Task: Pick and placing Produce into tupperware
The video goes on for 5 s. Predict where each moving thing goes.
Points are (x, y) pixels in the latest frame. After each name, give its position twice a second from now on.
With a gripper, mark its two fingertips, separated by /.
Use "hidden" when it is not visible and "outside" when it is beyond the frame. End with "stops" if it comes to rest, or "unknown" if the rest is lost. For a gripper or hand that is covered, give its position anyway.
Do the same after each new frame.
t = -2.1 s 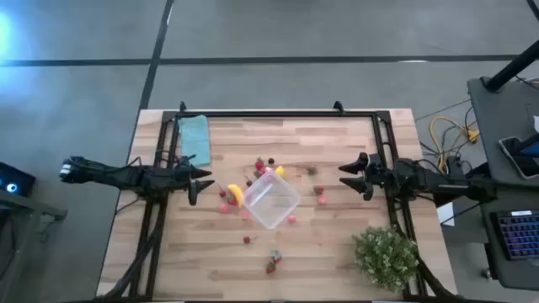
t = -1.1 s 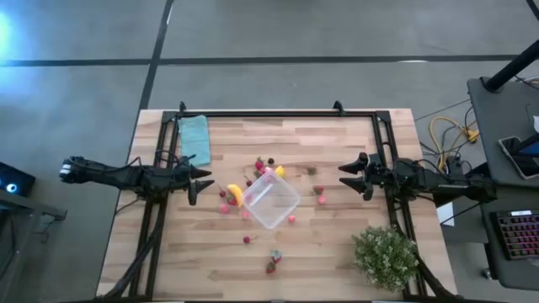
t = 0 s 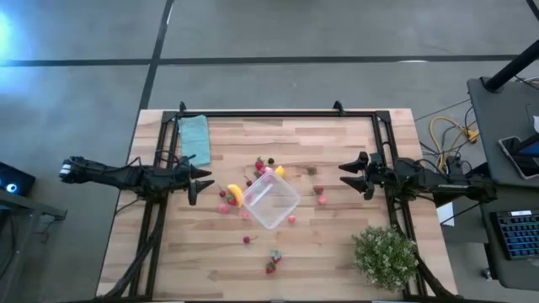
robot's left gripper: (212, 175)/(214, 182) (212, 175)/(214, 182) (212, 175)/(214, 182) (211, 174)/(214, 181) (213, 166)/(216, 171) (213, 163)/(215, 168) (208, 153)/(210, 157) (210, 154)/(211, 159) stops
robot's right gripper: (340, 177)/(338, 167) (367, 142)/(358, 139) (368, 130)/(362, 128) (338, 129)/(343, 127) (334, 157)/(346, 151) (323, 162)/(330, 152) (322, 171)/(324, 159) (318, 177)/(318, 166) (311, 177)/(311, 166) (312, 174)/(312, 166) (306, 170)/(307, 163)

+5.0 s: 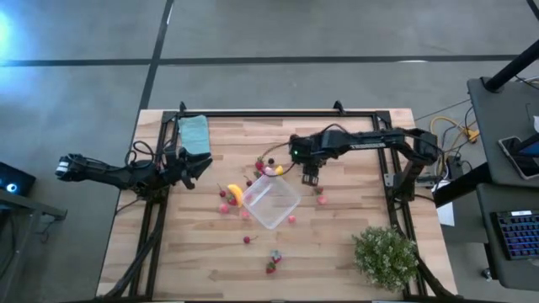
pink raspberry: (224, 208) (224, 208) (224, 208) (224, 208) (224, 208) (225, 211) (226, 213) (228, 205) (230, 194) (247, 197) (264, 195)
robot's left gripper: (213, 156)/(215, 161) (215, 163)/(218, 169) (212, 190)/(212, 197) (214, 202)/(214, 209) (222, 204)/(222, 212) (225, 208)/(225, 216) (228, 209)/(229, 217) (229, 207)/(229, 213) (233, 188)/(233, 195) (252, 192)/(252, 200) (267, 192)/(267, 199)
robot's right gripper: (306, 170)/(307, 163) (281, 191)/(283, 184) (268, 200)/(273, 187) (278, 179)/(285, 163) (303, 170)/(312, 155) (316, 173)/(324, 158) (317, 173)/(325, 158) (317, 173)/(325, 158) (314, 173)/(322, 158) (316, 172)/(323, 157) (328, 168)/(337, 153)

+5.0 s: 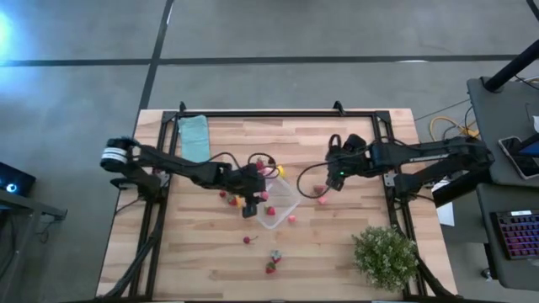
pink raspberry: (264, 195) (276, 196) (275, 191) stops
robot's left gripper: (267, 192)/(267, 199) (269, 191)/(270, 201) (256, 172)/(257, 186) (230, 161)/(233, 174) (220, 166)/(224, 179) stops
robot's right gripper: (328, 168)/(337, 153) (333, 166)/(342, 151) (329, 165)/(338, 150) (326, 175)/(334, 161) (323, 187)/(329, 172) (319, 197)/(324, 184) (314, 199)/(319, 185) (317, 197)/(321, 187) (317, 196)/(319, 188) (315, 194)/(318, 188) (306, 189)/(308, 182)

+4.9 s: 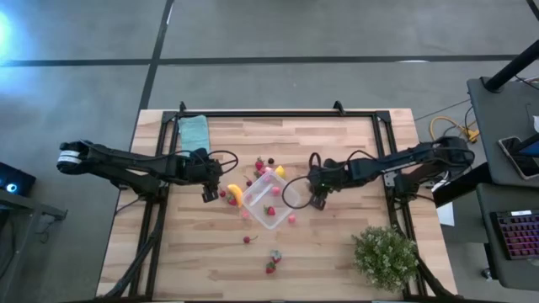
red strawberry: hidden (302, 183) hidden hidden hidden (285, 205) stops
dark red cherry: (222, 194) (222, 194) (222, 194) (222, 194) (222, 194) (222, 194) (222, 194) (222, 194) (222, 194) (223, 194) (229, 183)
robot's left gripper: (216, 168)/(220, 181) (219, 168)/(223, 180) (218, 168)/(221, 180) (217, 168)/(219, 180) (220, 169)/(222, 182) (220, 178)/(221, 191) (221, 184)/(221, 197) (224, 186)/(224, 199) (224, 189)/(224, 200) (225, 191)/(225, 197) (223, 184)/(223, 188)
robot's right gripper: (309, 190)/(312, 184) (299, 186)/(300, 179) (283, 193)/(285, 185) (278, 200)/(283, 189) (286, 199)/(294, 188) (302, 190)/(310, 178) (322, 184)/(332, 175) stops

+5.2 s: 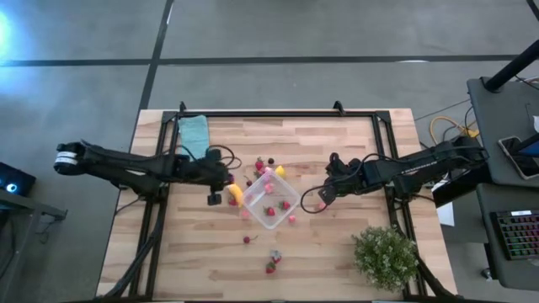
dark red cherry: (231, 178) (252, 194) (253, 200) (254, 206) stops
robot's left gripper: (234, 176)/(235, 180) (256, 192)/(255, 197) (263, 198)/(260, 206) (253, 182)/(251, 194) (234, 171)/(234, 184) (228, 174)/(227, 186) (229, 174)/(228, 186) (227, 175)/(226, 186) (224, 176)/(223, 187) (216, 177)/(218, 188) (216, 176)/(219, 187)
robot's right gripper: (324, 184)/(334, 176) (323, 185)/(332, 176) (324, 186)/(332, 176) (330, 199)/(334, 187) (325, 208)/(329, 195) (325, 211)/(327, 199) (320, 212)/(323, 201) (320, 210)/(322, 204) (320, 209)/(322, 204) (300, 202)/(302, 197) (275, 197)/(278, 191)

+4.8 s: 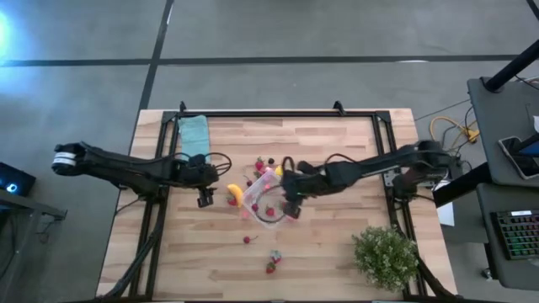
red strawberry: (232, 200) (232, 200) (232, 200) (232, 200) (232, 200) (232, 200) (231, 204) (231, 205) (231, 203) (236, 196) (253, 200)
robot's left gripper: (215, 177)/(217, 187) (219, 175)/(222, 186) (223, 185)/(222, 197) (227, 195)/(226, 207) (229, 196)/(230, 208) (233, 194)/(233, 206) (234, 196)/(235, 207) (235, 197)/(235, 208) (233, 198)/(234, 205) (240, 188)/(240, 197) (261, 196)/(261, 204)
robot's right gripper: (283, 196)/(285, 190) (273, 197)/(278, 189) (282, 187)/(291, 174) (314, 183)/(323, 170) (321, 187)/(331, 177) (321, 189)/(331, 179) (322, 189)/(331, 179) (322, 189)/(331, 180) (322, 189)/(331, 180) (323, 190)/(332, 180) (332, 193)/(340, 182)

